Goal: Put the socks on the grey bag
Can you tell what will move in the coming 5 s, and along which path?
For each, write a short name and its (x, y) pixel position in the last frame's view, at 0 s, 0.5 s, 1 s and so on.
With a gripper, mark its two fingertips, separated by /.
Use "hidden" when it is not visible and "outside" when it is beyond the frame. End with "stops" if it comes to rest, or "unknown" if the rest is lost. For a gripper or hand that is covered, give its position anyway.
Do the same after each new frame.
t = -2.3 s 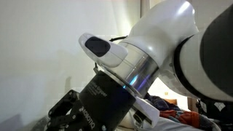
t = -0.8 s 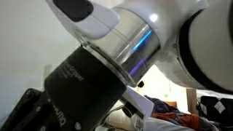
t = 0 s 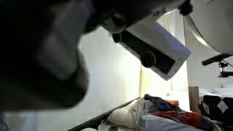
grey knit socks: (1, 124) (11, 109) (10, 108) (9, 117) (9, 120) (18, 117) (44, 100) (66, 81) (79, 79) (83, 82) (86, 85)
black two-finger gripper: (0, 98)/(0, 106) (0, 80)/(0, 87) (0, 76)/(0, 82) (0, 89)/(0, 95) (0, 94)/(0, 101) (11, 92)/(10, 98) (41, 76)/(39, 80) (64, 56)/(63, 58) (79, 56)/(78, 57) (82, 60)/(81, 62) (85, 64)/(84, 65)

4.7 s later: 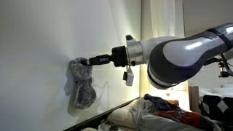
grey knit socks: (83, 83) (89, 87) (97, 85) (102, 85) (101, 85) (101, 85) (103, 88) (108, 96) (114, 103) (121, 106) (129, 103)
black two-finger gripper: (82, 62)/(81, 63) (88, 66)/(87, 67) (97, 65)/(96, 67) (103, 65)/(102, 67) (103, 65)/(101, 67) (102, 65)/(101, 67) (105, 69)/(104, 70) (110, 76)/(110, 78) (116, 84)/(116, 86) (126, 87)/(126, 90) (136, 86)/(137, 88)

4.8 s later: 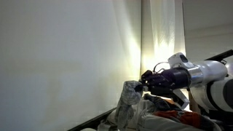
grey knit socks: (128, 103) (130, 102) (132, 100) (132, 102) (130, 108) (132, 108) (132, 108) (131, 109) stops
black two-finger gripper: (135, 86)/(135, 89) (138, 85)/(138, 88) (141, 84)/(141, 86) (140, 86)/(140, 88) (135, 92)/(136, 94) (131, 97)/(132, 99) (127, 101)/(128, 103) (125, 103)/(127, 104) (126, 103)/(127, 104) (126, 103)/(127, 104) (127, 105)/(128, 107)

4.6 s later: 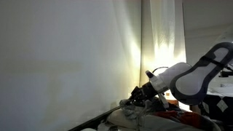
grey knit socks: (131, 110) (132, 111) (133, 113) (134, 114) (135, 115) (136, 116) (136, 115) (135, 114) (131, 108) (135, 110) (136, 109)
black two-finger gripper: (126, 103)/(127, 104) (127, 106)/(128, 108) (129, 109)/(130, 111) (131, 110)/(132, 112) (134, 105)/(135, 108) (136, 101)/(138, 104) (136, 100)/(138, 103) (135, 99)/(137, 102) (135, 91)/(137, 94) (139, 93)/(140, 96) (138, 92)/(140, 95)

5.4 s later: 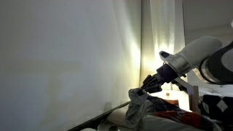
grey knit socks: (136, 107) (139, 108) (139, 109) (140, 111) (142, 113) (143, 114) (143, 115) (144, 114) (146, 113) (149, 112) (151, 110)
black two-finger gripper: (138, 92)/(139, 94) (141, 96)/(142, 99) (142, 98)/(143, 100) (145, 104)/(146, 106) (148, 112)/(150, 114) (150, 116)/(152, 118) (151, 116)/(153, 118) (153, 115)/(155, 117) (156, 113)/(158, 115) (159, 111)/(161, 114) (159, 106)/(161, 109)

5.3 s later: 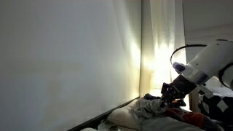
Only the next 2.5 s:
grey knit socks: (152, 108) (157, 107) (161, 107) (161, 110) stops
black two-finger gripper: (159, 104)/(161, 106) (164, 101)/(166, 104) (169, 102)/(171, 105) (167, 104)/(173, 110) (161, 98)/(175, 112) (154, 81)/(170, 99)

